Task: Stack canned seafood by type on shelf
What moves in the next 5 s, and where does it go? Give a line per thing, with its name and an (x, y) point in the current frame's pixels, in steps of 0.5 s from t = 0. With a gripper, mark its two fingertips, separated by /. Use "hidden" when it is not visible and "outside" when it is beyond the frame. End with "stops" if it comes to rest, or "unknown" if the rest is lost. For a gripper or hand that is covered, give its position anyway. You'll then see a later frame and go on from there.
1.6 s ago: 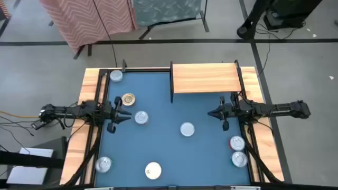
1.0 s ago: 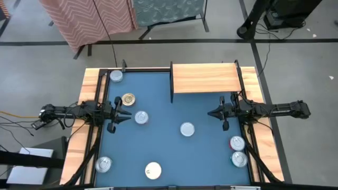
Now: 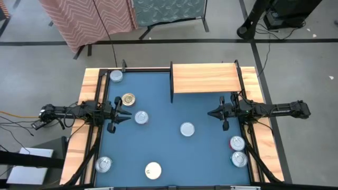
robot's left gripper: (131, 115)/(130, 119) (131, 115)/(130, 119) (130, 113)/(129, 116) (133, 105)/(133, 109) (152, 99)/(153, 104) (163, 102)/(163, 106) (153, 112)/(153, 115) (137, 100)/(138, 103) (135, 110)/(135, 113) (142, 108)/(142, 111) (138, 109)/(138, 112)
robot's right gripper: (207, 114)/(207, 113) (207, 114)/(207, 113) (207, 114)/(207, 113) (207, 114)/(207, 113) (207, 114)/(207, 113) (209, 112)/(209, 111) (209, 112)/(208, 111) (210, 110)/(210, 109) (205, 113)/(204, 111) (202, 109)/(202, 107) (200, 110)/(199, 108)

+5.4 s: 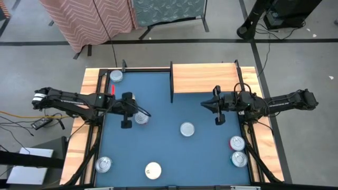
red-labelled seafood can: (142, 118) (142, 118) (142, 118) (142, 118) (142, 118) (141, 117) (140, 117) (139, 114) (141, 110) (143, 105) (143, 105)
robot's left gripper: (138, 113)/(138, 113) (139, 115)/(139, 115) (139, 117)/(139, 117) (137, 117)/(137, 117) (136, 117)/(136, 117) (136, 118)/(136, 118) (134, 118)/(134, 118) (130, 119)/(130, 119) (135, 118)/(135, 118) (141, 112)/(141, 112) (144, 109)/(144, 109)

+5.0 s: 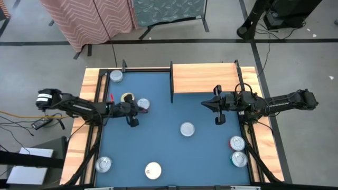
red-labelled seafood can: (143, 105) (144, 107) (144, 109) (145, 111) (146, 113) (147, 113) stops
robot's left gripper: (144, 109)/(144, 109) (147, 114)/(147, 114) (147, 115)/(147, 115) (147, 116)/(147, 116) (148, 122)/(148, 122) (155, 128)/(155, 129) (157, 114)/(156, 120) (141, 108)/(140, 115) (143, 103)/(139, 110) (145, 104)/(142, 111) (147, 104)/(144, 114)

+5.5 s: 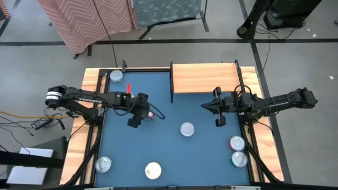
red-labelled seafood can: (149, 114) (149, 114) (149, 114) (149, 114) (149, 113) (154, 110) (170, 108) (174, 102) (178, 97) (183, 105) (184, 108)
robot's left gripper: (149, 108)/(145, 118) (150, 107)/(147, 117) (151, 108)/(148, 118) (150, 108)/(148, 115) (150, 109)/(149, 113) (156, 106)/(155, 110) (170, 101)/(170, 106) (175, 89)/(175, 93) (172, 90)/(172, 93) (178, 101)/(179, 105) (179, 103)/(180, 108)
robot's right gripper: (201, 105)/(201, 105) (201, 105)/(201, 105) (201, 106)/(201, 105) (201, 107)/(201, 107) (201, 108)/(201, 108) (201, 108)/(201, 108) (199, 109)/(199, 108) (199, 110)/(199, 109) (199, 109)/(199, 108) (201, 111)/(201, 110) (202, 115)/(201, 110)

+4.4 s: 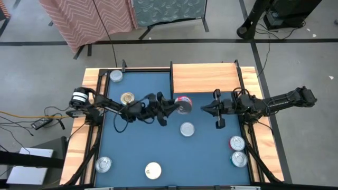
robot's left gripper: (178, 101)/(179, 105) (179, 103)/(180, 107) (179, 104)/(180, 108) (179, 104)/(180, 109) (179, 103)/(180, 108) (179, 103)/(180, 108) (179, 103)/(180, 108) (179, 103)/(180, 108) (179, 103)/(180, 109) (179, 104)/(180, 110) (179, 106)/(179, 113)
robot's right gripper: (200, 109)/(200, 108) (202, 116)/(201, 112) (197, 113)/(195, 103) (192, 113)/(190, 103) (194, 115)/(190, 106) (192, 112)/(189, 102) (190, 111)/(188, 104) (190, 110)/(189, 104) (190, 109)/(189, 104) stops

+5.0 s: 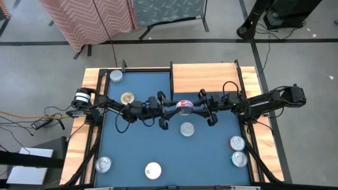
red-labelled seafood can: (185, 108) (189, 97) (194, 87) (199, 81) (204, 83) (208, 87) (206, 88) (204, 85) (202, 85) (200, 85) (198, 84)
robot's left gripper: (179, 106)/(179, 113) (179, 102)/(180, 116) (171, 95)/(175, 110) (167, 93)/(172, 107) stops
robot's right gripper: (191, 107)/(189, 102) (190, 104)/(189, 99) (193, 90)/(194, 86) (204, 85)/(205, 82) (207, 88)/(208, 86) (210, 90)/(211, 90) (209, 90)/(210, 91) (205, 88)/(206, 89) (202, 89)/(204, 89) (201, 89)/(203, 89) (200, 88)/(201, 89)

